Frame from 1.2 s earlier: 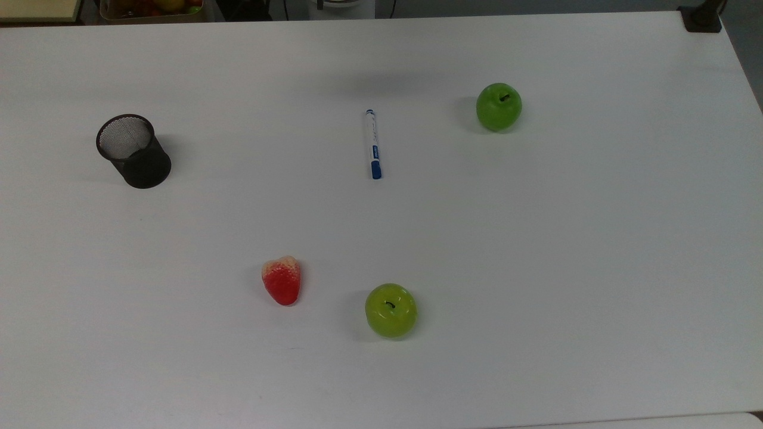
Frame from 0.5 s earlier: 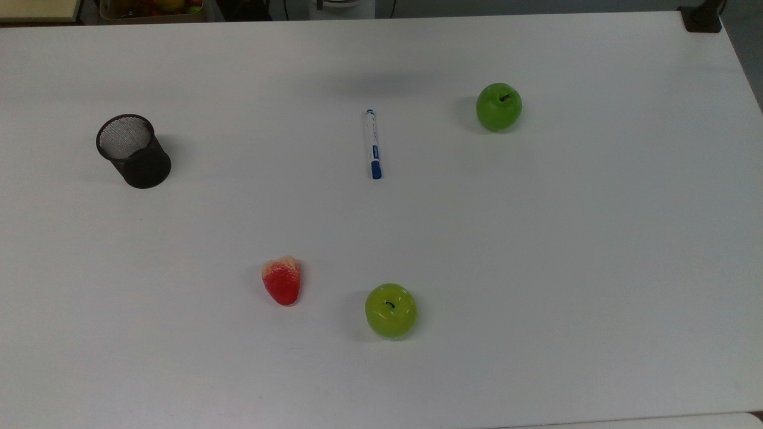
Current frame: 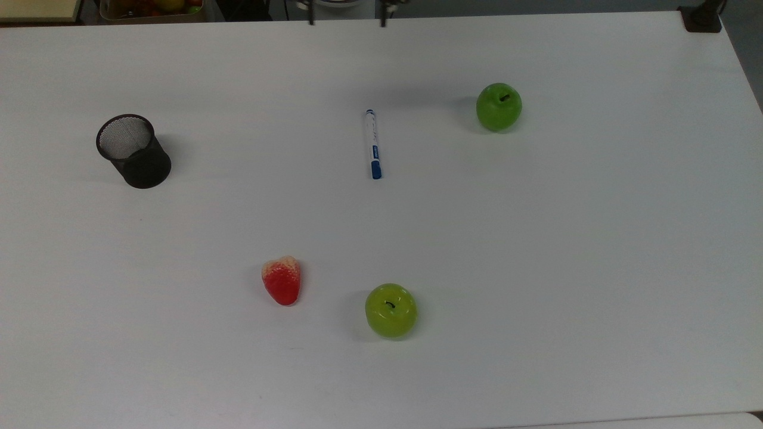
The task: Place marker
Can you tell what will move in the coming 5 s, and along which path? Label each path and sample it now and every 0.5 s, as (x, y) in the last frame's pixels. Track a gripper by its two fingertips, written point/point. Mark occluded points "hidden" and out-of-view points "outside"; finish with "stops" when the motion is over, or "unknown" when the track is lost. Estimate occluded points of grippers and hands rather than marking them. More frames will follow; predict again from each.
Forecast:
white marker with blue cap: (373, 144) (373, 144) (373, 144) (373, 144) (373, 144) (373, 144) (371, 144) (366, 140) (359, 113) (327, 75) (257, 49)
gripper: (315, 21)/(381, 23) (374, 58)/(435, 56) (377, 120)/(430, 117) (348, 150)/(398, 149) (347, 162)/(393, 161) (353, 166)/(382, 165) (365, 167)/(374, 166) (363, 166)/(372, 166) (353, 138)/(363, 139) (341, 81)/(352, 82) (250, 76)/(261, 78)

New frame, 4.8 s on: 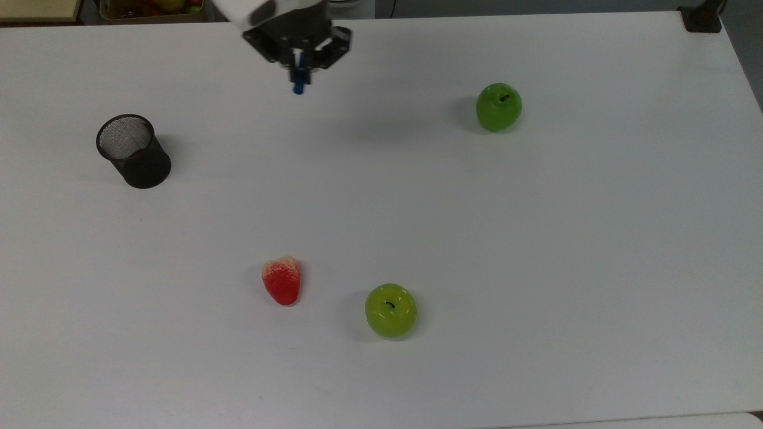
white marker with blue cap: (303, 54) (202, 44) (156, 60) (117, 96) (100, 130) (109, 150) (117, 153) (125, 150) stops
gripper: (299, 79)/(310, 80) (190, 67)/(201, 68) (141, 84)/(152, 86) (93, 122)/(104, 124) (77, 144)/(88, 147) (94, 168)/(105, 171) (90, 167)/(108, 172) (70, 154)/(127, 170) (89, 158)/(149, 172) (184, 128)/(250, 135) (262, 39)/(329, 40)

